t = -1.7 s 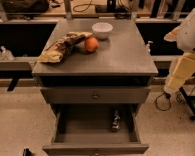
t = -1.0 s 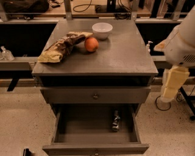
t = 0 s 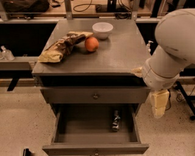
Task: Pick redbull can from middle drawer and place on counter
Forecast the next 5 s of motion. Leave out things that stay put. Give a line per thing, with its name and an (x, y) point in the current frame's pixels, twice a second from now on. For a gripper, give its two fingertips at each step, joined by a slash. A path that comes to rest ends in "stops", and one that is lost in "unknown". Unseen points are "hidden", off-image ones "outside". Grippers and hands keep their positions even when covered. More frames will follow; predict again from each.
robot gripper with yellow fingers: (131, 72)/(158, 117) (123, 77)/(154, 118) (119, 80)/(153, 119) (111, 92)/(152, 119) (108, 98)/(152, 117) (106, 99)/(152, 115) (105, 101)/(150, 114) (104, 104)/(146, 115) (102, 109)/(140, 119) (99, 109)/(134, 121) (99, 110)/(133, 121)

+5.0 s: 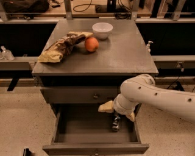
robot gripper with yellow fingers: (99, 110)/(133, 121) (99, 115)/(132, 123) (99, 120)/(131, 125) (100, 123)/(130, 126) (105, 123)/(128, 126) (110, 123)/(127, 125) (111, 122)/(126, 124) (111, 121)/(125, 124) (111, 122)/(123, 124) (110, 122)/(121, 124) (110, 122)/(121, 124)

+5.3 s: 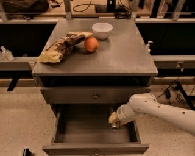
silver and blue Red Bull can: (115, 119) (112, 119) (110, 119) (111, 117) (117, 103) (121, 77) (124, 54) (126, 46) (133, 48) (132, 53) (131, 55)
robot gripper with yellow fingers: (109, 122)/(121, 124) (107, 122)/(118, 124) (105, 123)/(115, 123) (106, 123)/(117, 122) (111, 111)/(123, 108) (114, 86)/(128, 82) (116, 61)/(131, 60) (119, 50)/(133, 53) (126, 50)/(139, 54) (125, 55)/(139, 58) (123, 54)/(142, 60)

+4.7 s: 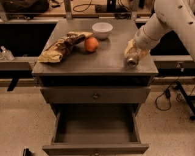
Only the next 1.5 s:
silver and blue Red Bull can: (132, 55) (130, 56) (128, 57) (127, 58)
robot gripper with yellow fingers: (125, 56)/(139, 60) (122, 53)/(144, 60) (119, 49)/(150, 60) (117, 46)/(154, 60)

